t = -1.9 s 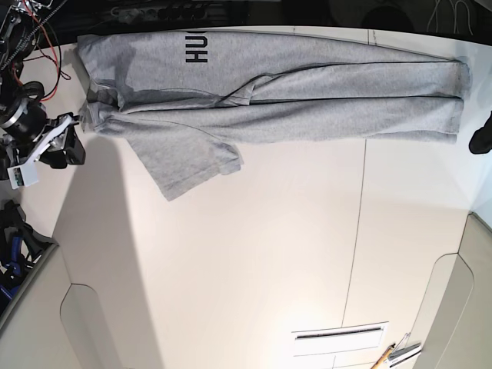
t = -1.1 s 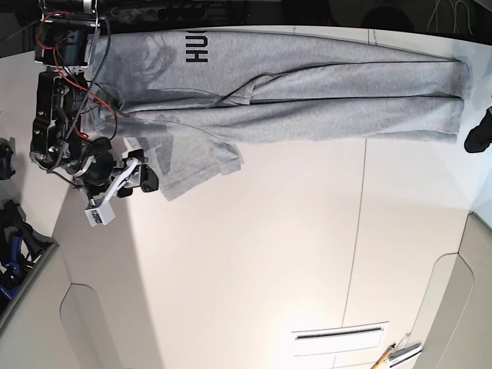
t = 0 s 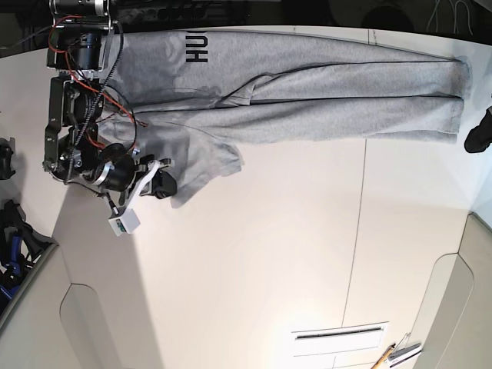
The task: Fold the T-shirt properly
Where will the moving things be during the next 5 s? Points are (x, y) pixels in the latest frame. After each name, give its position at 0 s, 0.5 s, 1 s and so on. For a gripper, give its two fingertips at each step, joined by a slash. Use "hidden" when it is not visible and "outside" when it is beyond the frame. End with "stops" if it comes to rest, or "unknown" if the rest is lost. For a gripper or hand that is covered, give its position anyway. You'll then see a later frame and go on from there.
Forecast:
grey T-shirt with black lettering: (259, 98) (262, 94) (266, 91) (268, 88) (268, 88) (268, 88) (268, 88) (268, 88) (268, 88) (260, 88) (248, 88)
robot's left gripper: (474, 147)/(469, 148) (474, 148)/(469, 149) (474, 148)/(469, 149) (474, 147)/(469, 149) (475, 148)/(469, 150) (482, 134)/(471, 137) (477, 109)/(466, 115) (458, 99)/(451, 105) (448, 99)/(441, 105) (435, 108)/(434, 109) (409, 123)/(407, 122)
robot's right gripper: (166, 192)/(165, 192) (184, 167)/(184, 168) (209, 106)/(208, 107) (216, 79)/(215, 79) (218, 80)/(200, 88) (212, 116)/(192, 127) (187, 126)/(165, 136) (124, 137)/(102, 141) (118, 138)/(97, 141) (115, 136)/(93, 139) (64, 124)/(43, 121)

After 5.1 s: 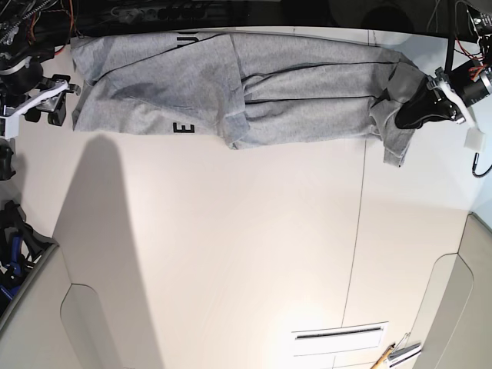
grey T-shirt with black lettering: (245, 88) (226, 88) (211, 87) stops
robot's left gripper: (402, 124)/(400, 123) (324, 115)/(322, 114) (271, 110)/(270, 108) (252, 104)/(246, 94) (256, 124)/(248, 112) (258, 124)/(249, 112) (261, 125)/(252, 114) (261, 125)/(252, 114) (261, 126)/(252, 114) (262, 128)/(253, 117) (357, 150)/(357, 150)
robot's right gripper: (53, 121)/(33, 117) (50, 125)/(30, 120) (51, 126)/(32, 122) (52, 127)/(32, 122) (37, 126)/(17, 123) (65, 107)/(45, 101) (86, 98)/(70, 91) (92, 96)/(76, 89) (95, 94)/(79, 86) (96, 89)/(94, 88) (90, 103)/(88, 103)

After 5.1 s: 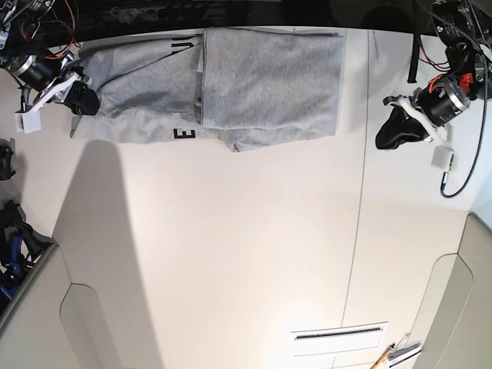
grey T-shirt with black lettering: (211, 88) (236, 89) (263, 89) (288, 85) (305, 84) (313, 85) (311, 85) stops
robot's left gripper: (376, 143)/(375, 142) (380, 103)/(380, 103) (380, 102)/(379, 102) (381, 99)/(380, 99) (377, 95)/(376, 95) (377, 91)/(376, 91) (377, 92)/(376, 91) (408, 112)/(398, 110) (396, 100)/(385, 94) (340, 93)/(325, 79) (344, 97)/(327, 83)
robot's right gripper: (87, 111)/(85, 111) (121, 131)/(119, 131) (250, 109)/(248, 111) (320, 92)/(318, 95) (331, 93)/(328, 96) (356, 109)/(354, 111) (389, 102)/(372, 126) (297, 197)/(273, 215) (200, 174)/(179, 180) (197, 166)/(176, 172) (197, 166)/(176, 172)

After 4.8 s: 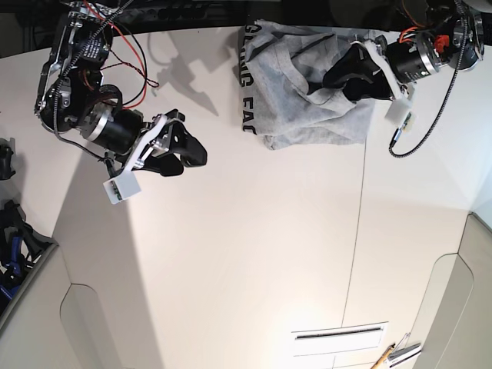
grey T-shirt with black lettering: (309, 85) (309, 85) (309, 85) (314, 89) (325, 99) (325, 99) (325, 99) (327, 99) (334, 97) (339, 98) (343, 99)
robot's left gripper: (340, 94)/(323, 80) (348, 99)/(330, 85) (345, 113)/(338, 108) (352, 136)/(351, 135) (378, 156)/(369, 150) (419, 153)/(400, 142) (374, 87)/(357, 75) (364, 78)/(346, 66) (357, 70)/(356, 69) (418, 90)/(417, 90) (428, 113)/(413, 103)
robot's right gripper: (197, 166)/(176, 172) (197, 166)/(176, 172) (197, 166)/(176, 172) (197, 166)/(176, 172) (197, 166)/(176, 172) (225, 156)/(205, 166) (290, 126)/(270, 145) (286, 122)/(267, 138) (299, 117)/(280, 131) (294, 117)/(275, 131) (294, 120)/(275, 135)

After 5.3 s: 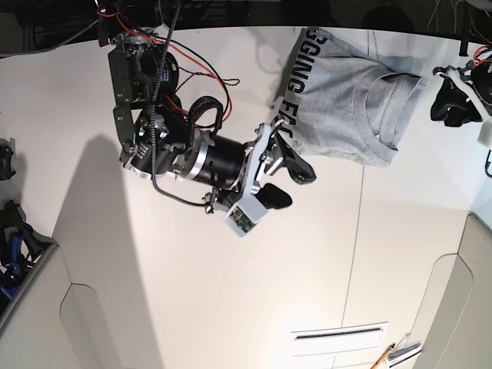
grey T-shirt with black lettering: (346, 100) (347, 100) (349, 106) (269, 164) (186, 184) (140, 159) (101, 137) (97, 131) stops
robot's left gripper: (445, 122)/(429, 114) outside outside (490, 121)/(489, 121) (488, 124)/(488, 124) (487, 123)/(486, 123) (485, 126)/(484, 126) (483, 119)/(483, 119) (470, 52)/(469, 52) outside outside
robot's right gripper: (307, 185)/(285, 205) (363, 131)/(363, 131) (345, 93)/(345, 94) (250, 165)/(250, 165) (136, 163)/(136, 163) (113, 118)/(113, 118) (97, 127)/(97, 127) (73, 175)/(72, 175) (101, 53)/(101, 53) outside outside

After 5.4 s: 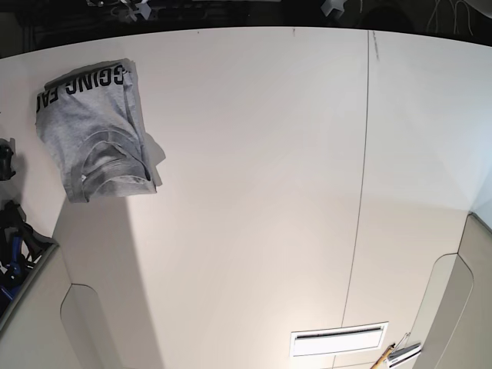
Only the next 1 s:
robot's left gripper: outside outside (313, 2)/(313, 2)
robot's right gripper: outside outside (201, 6)/(201, 6)

